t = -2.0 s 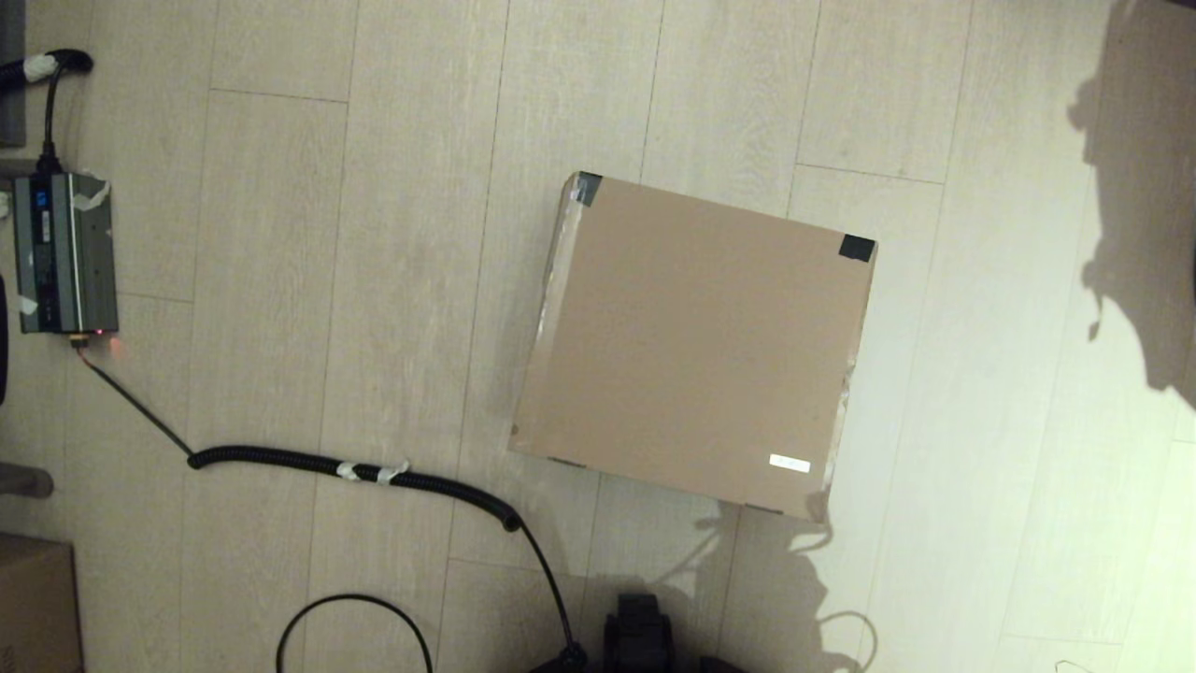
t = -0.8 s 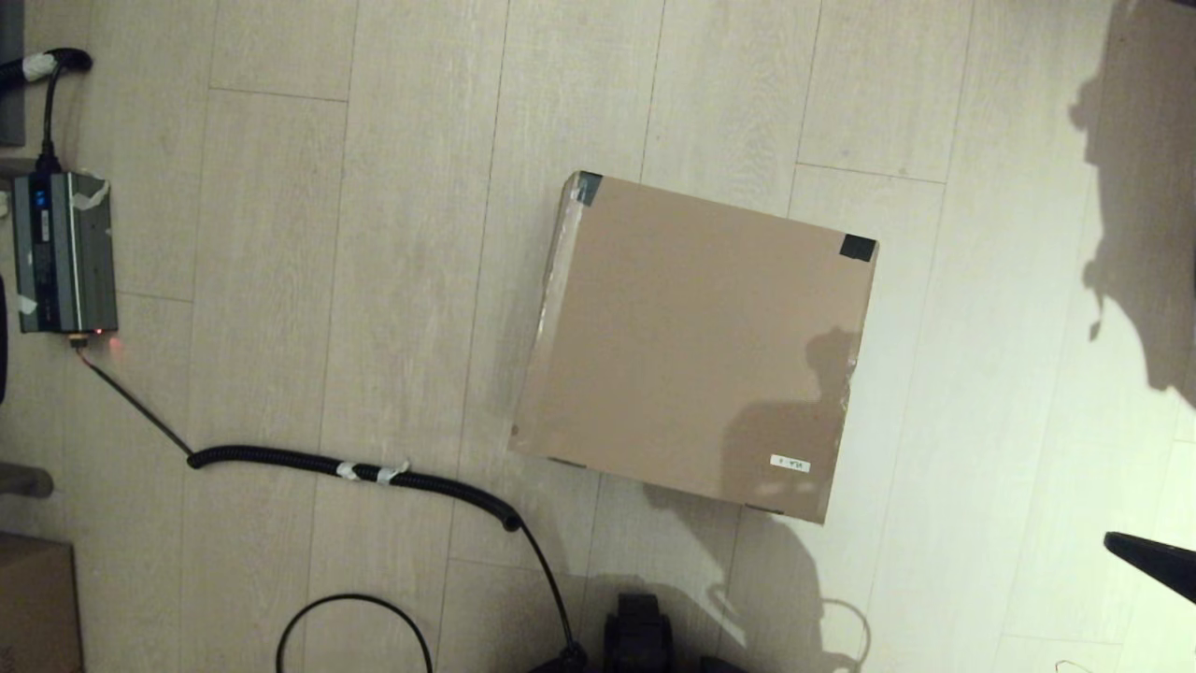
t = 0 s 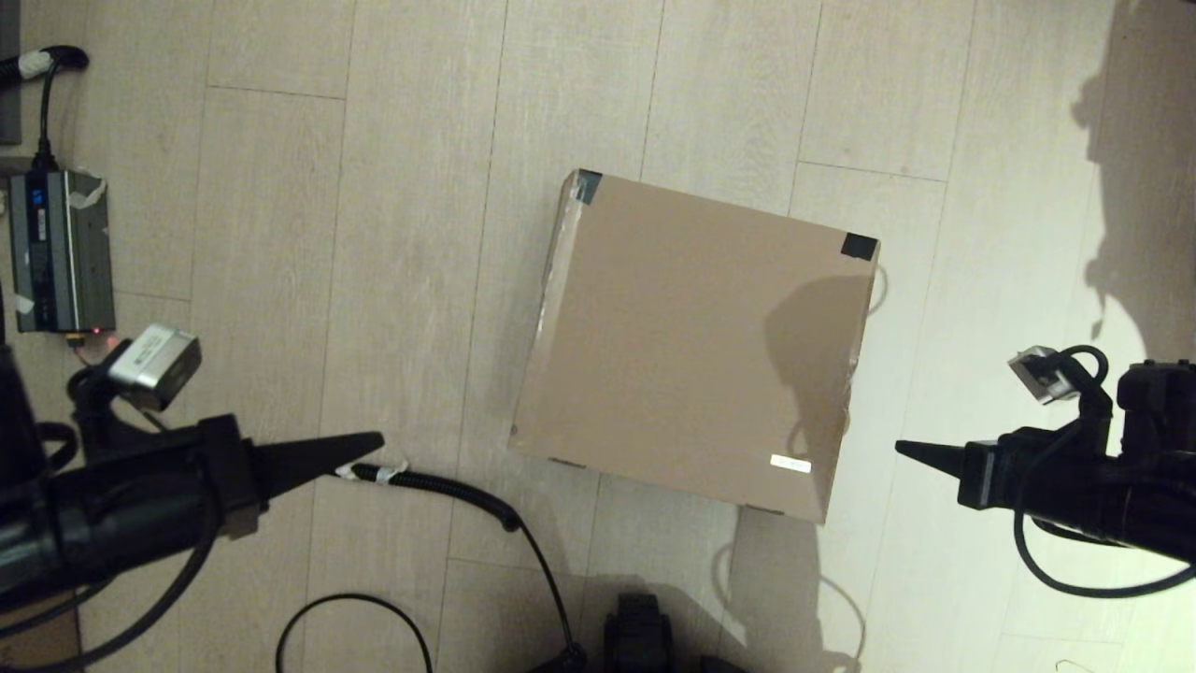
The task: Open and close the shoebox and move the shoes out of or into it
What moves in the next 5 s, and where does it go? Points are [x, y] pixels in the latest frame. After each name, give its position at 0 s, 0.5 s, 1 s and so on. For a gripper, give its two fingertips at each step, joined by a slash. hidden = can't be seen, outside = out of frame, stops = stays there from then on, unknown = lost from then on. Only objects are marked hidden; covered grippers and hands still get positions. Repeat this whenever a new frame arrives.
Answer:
brown cardboard shoebox: [695, 344] [695, 344] [695, 344] [695, 344] [695, 344] [693, 344] [706, 331] [724, 257] [716, 241] [707, 229] [706, 228]
robot's left gripper: [360, 448]/[361, 447] [429, 423]/[431, 422] [422, 443]/[423, 442] [424, 453]/[425, 452] [436, 496]/[438, 495] [429, 506]/[431, 505] [433, 487]/[434, 486] [483, 422]/[484, 422] [486, 422]/[488, 421] [475, 419]/[476, 419] [456, 375]/[458, 374]
robot's right gripper: [901, 450]/[903, 449] [857, 440]/[858, 440] [830, 438]/[831, 438] [811, 437]/[812, 437] [821, 413]/[822, 413] [837, 391]/[838, 391] [874, 355]/[875, 356] [929, 272]/[930, 273] [979, 160]/[979, 162] [961, 200]/[963, 201] [920, 256]/[922, 257]

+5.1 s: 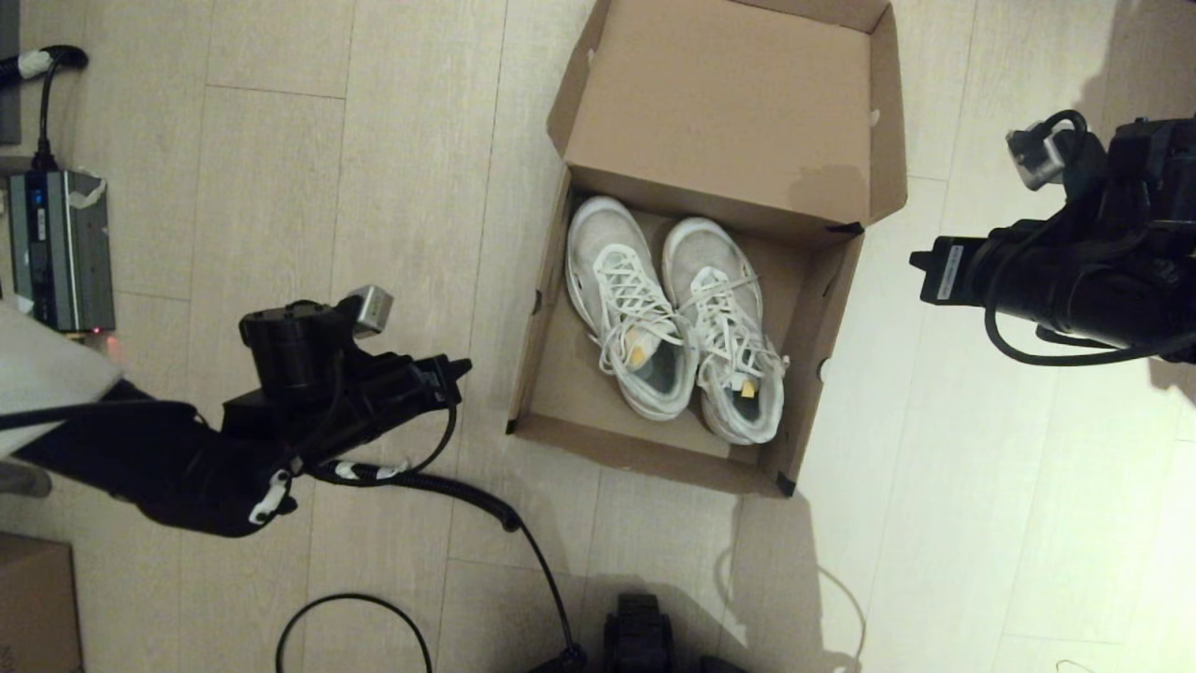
brown cardboard shoebox: [706, 228] [707, 228] [714, 224] [749, 224] [775, 224] stops
white sneaker: [630, 307] [630, 307] [635, 307] [676, 318] [706, 327] [706, 327] [706, 327] [706, 327] [705, 327] [706, 327] [729, 318]
white sneaker: [725, 331] [725, 331] [729, 331] [773, 334] [805, 336] [805, 336] [805, 336] [805, 336] [803, 336] [799, 333] [823, 324]
robot's left gripper: [457, 373]/[459, 373] [498, 337]/[499, 336] [541, 316]/[543, 315] [597, 333]/[599, 333] [529, 365]/[532, 365] [485, 350]/[487, 349] [457, 347]/[460, 347] [422, 336]/[424, 335] [388, 342]/[390, 341] [375, 351]/[378, 350] [352, 334]/[354, 333]
robot's right gripper: [914, 258]/[917, 258] [915, 286]/[919, 286] [939, 306]/[942, 306] [956, 319]/[959, 319] [902, 392]/[905, 391] [833, 396]/[887, 386] [768, 396]/[842, 395] [739, 382]/[818, 384] [729, 378]/[806, 380] [758, 374]/[786, 374] [777, 364]/[800, 362]

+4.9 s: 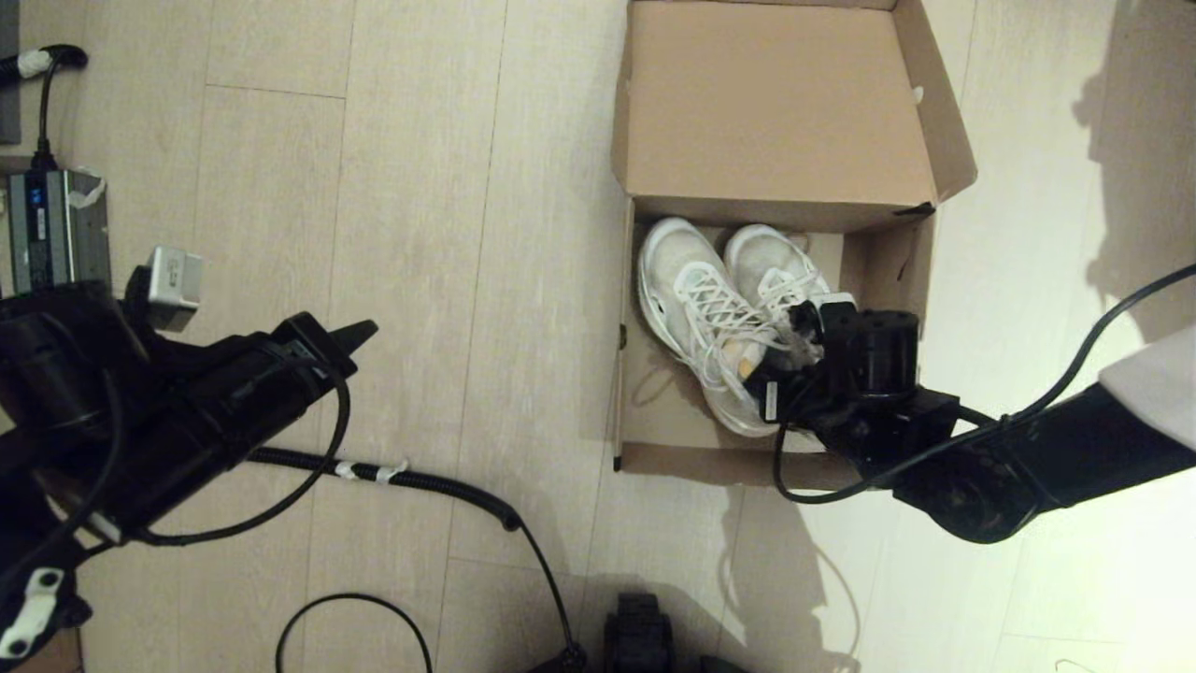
white sneaker: [712, 327] [774, 293] [942, 212] [1163, 131] [1142, 133] [1082, 152] [1045, 191] [1026, 211] [1026, 211] [1028, 220] [1030, 230]
white sneaker: [802, 329] [881, 310] [1043, 259] hidden hidden [1173, 193] [1131, 238] [1108, 262] stops
robot's left gripper: [360, 337]/[362, 335] [321, 344]/[324, 342] [274, 390]/[276, 388] [263, 399]/[265, 397] [288, 385]/[290, 383] [306, 400]/[308, 399] [315, 408]/[316, 406] [303, 402]/[305, 400] stops
robot's right gripper: [771, 370]/[793, 369] [820, 345]/[843, 343] [1013, 292]/[1038, 300] outside outside [1139, 229]/[1166, 235] [1096, 250]/[1169, 268] [1113, 243]/outside [1109, 251]/outside [1091, 262]/[1172, 303] [1064, 285]/[1144, 324]

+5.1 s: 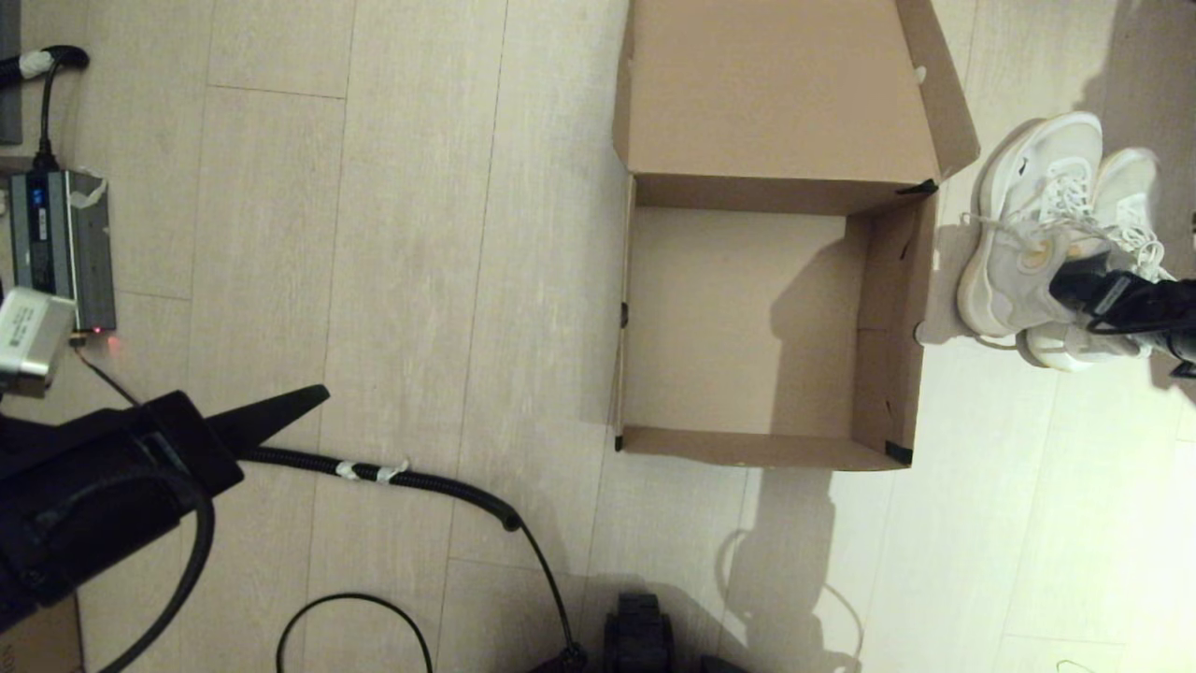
white sneaker: [1030, 230] [1030, 230] [1035, 237] [1062, 223] [1047, 133] [940, 109] [867, 251] [787, 345] [753, 351] [726, 362] [722, 368]
white sneaker: [1101, 262] [1101, 262] [1106, 269] [1144, 260] [1130, 176] [1041, 143] [970, 264] [890, 329] [846, 340] [812, 352] [806, 338]
robot's left gripper: [307, 399]/[309, 398] [303, 405]/[306, 404] [296, 395]/[298, 394] [265, 419]/[267, 418] [253, 409]/[255, 408] [282, 378]/[283, 376] [357, 323]/[359, 321] [407, 326]/[409, 324] [388, 327]/[390, 325] [367, 338]/[369, 337] [353, 364]/[355, 363]
robot's right gripper: [1062, 284]/[1141, 323] [1053, 283]/[1115, 312] [1068, 303]/[1090, 313] [1142, 276]/[1167, 288] [1124, 177]/[1142, 187] [1007, 150]/[1031, 155] [941, 292]/[965, 288] [865, 394]/[886, 384] [795, 378]/[815, 370] [786, 396]/[805, 389] [765, 403]/[812, 387]

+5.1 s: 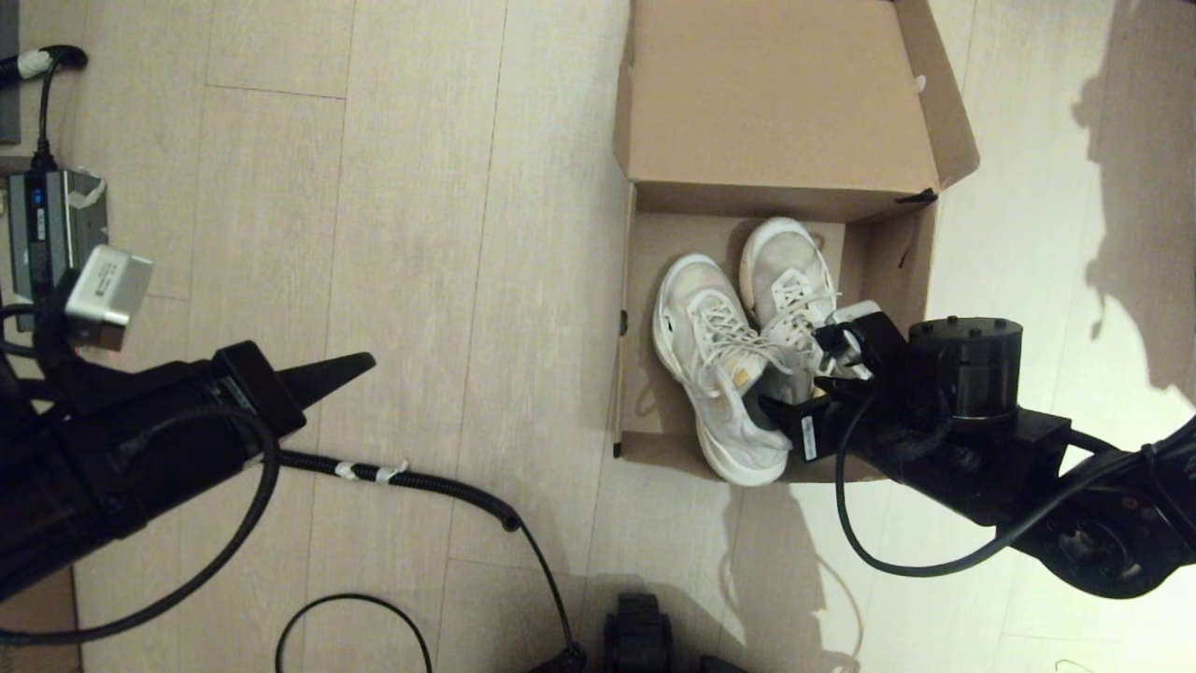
brown cardboard shoebox: [777, 211] [777, 215] [777, 215] [777, 215] [777, 215] [773, 215] [753, 217] [733, 219] [716, 221] stops
white sneaker: [721, 368] [713, 337] [714, 335] [714, 335] [714, 335] [710, 335] [692, 337] [675, 339] [659, 340] [649, 340] [648, 340]
white sneaker: [805, 333] [800, 336] [800, 336] [800, 336] [800, 336] [796, 337] [778, 338] [759, 339] [744, 341] stops
robot's left gripper: [353, 367]/[355, 366] [351, 374]/[353, 372] [347, 381]/[349, 380] [341, 425]/[343, 424] [396, 317]/[398, 316] [457, 299]/[459, 298] [484, 278]/[486, 276] [517, 264]/[519, 263] [492, 279]/[494, 278] [493, 285]/[495, 284] [530, 295]/[532, 294]
robot's right gripper: [761, 407]/[816, 388] [750, 403]/[821, 380] [756, 386]/[839, 365] [883, 368]/[946, 359] [989, 236]/[992, 236] [1003, 256]/[1006, 256] [940, 260]/[943, 260] [879, 285]/[882, 285] [851, 353]/[854, 353] [855, 413]/[858, 413] [865, 379]/[868, 379]

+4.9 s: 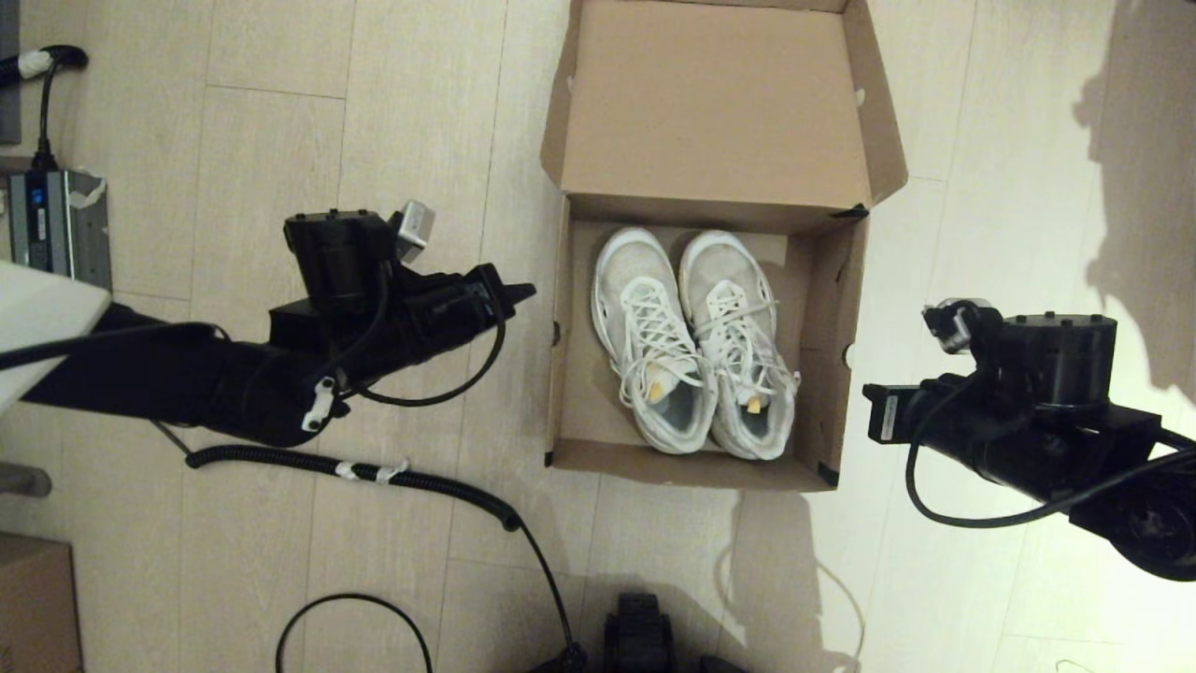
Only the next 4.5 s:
brown cardboard shoebox: [710, 224] [710, 224] [714, 230] [708, 253] [705, 259] [704, 261] [703, 262] [703, 262] [706, 268] [713, 302]
white sneaker: [648, 340] [648, 340] [652, 344] [646, 363] [643, 367] [642, 368] [641, 368] [641, 369] [642, 374] [648, 408]
white sneaker: [738, 346] [738, 346] [740, 350] [732, 371] [729, 376] [728, 377] [727, 378] [727, 378] [728, 384] [733, 417]
robot's left gripper: [521, 297]/[523, 296] [546, 294]/[548, 293] [548, 335]/[550, 335] [537, 377]/[539, 377] [537, 422]/[539, 421] [510, 392]/[512, 391] [500, 299]/[502, 299] [535, 297]/[537, 297] [549, 333]/[551, 333] [558, 394]/[560, 394]
robot's right gripper: [865, 391]/[868, 391] [848, 345]/[850, 345] [841, 390]/[843, 390] [828, 428]/[831, 428] [836, 463]/[839, 462] [877, 431]/[880, 431] [867, 355]/[870, 355] [845, 345]/[848, 345] [821, 377]/[824, 377] [821, 436]/[824, 435]

